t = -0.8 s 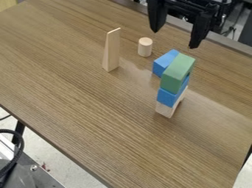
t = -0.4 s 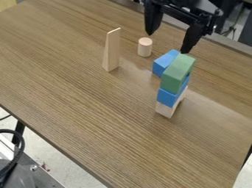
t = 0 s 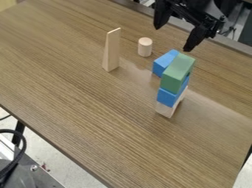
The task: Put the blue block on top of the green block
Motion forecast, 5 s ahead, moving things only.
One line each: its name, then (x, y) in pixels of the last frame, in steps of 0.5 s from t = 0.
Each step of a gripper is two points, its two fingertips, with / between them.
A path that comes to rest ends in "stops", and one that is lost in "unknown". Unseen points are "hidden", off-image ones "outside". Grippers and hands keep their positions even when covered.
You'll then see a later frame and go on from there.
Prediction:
blue rectangular block: (167, 63) (167, 63) (167, 63) (167, 63) (167, 63) (167, 63) (166, 63) (162, 61) (175, 37) (188, 36) (201, 35)
black robot gripper: (157, 29)/(186, 51) (154, 20)/(181, 40) (157, 16)/(182, 32) (165, 26)/(187, 41) (164, 40)/(185, 53) (156, 48)/(178, 61) (151, 55)/(173, 67) (149, 58)/(164, 68) (158, 36)/(174, 45) (170, 35)/(187, 44) (182, 34)/(200, 43)

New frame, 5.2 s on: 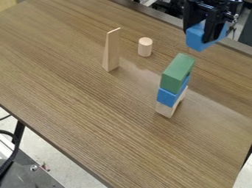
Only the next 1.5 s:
blue rectangular block: (206, 35) (201, 42) (192, 44) (188, 46)
black robot gripper: (186, 33)/(205, 42) (182, 44)/(205, 51) (176, 48)/(201, 55) (172, 48)/(197, 57)

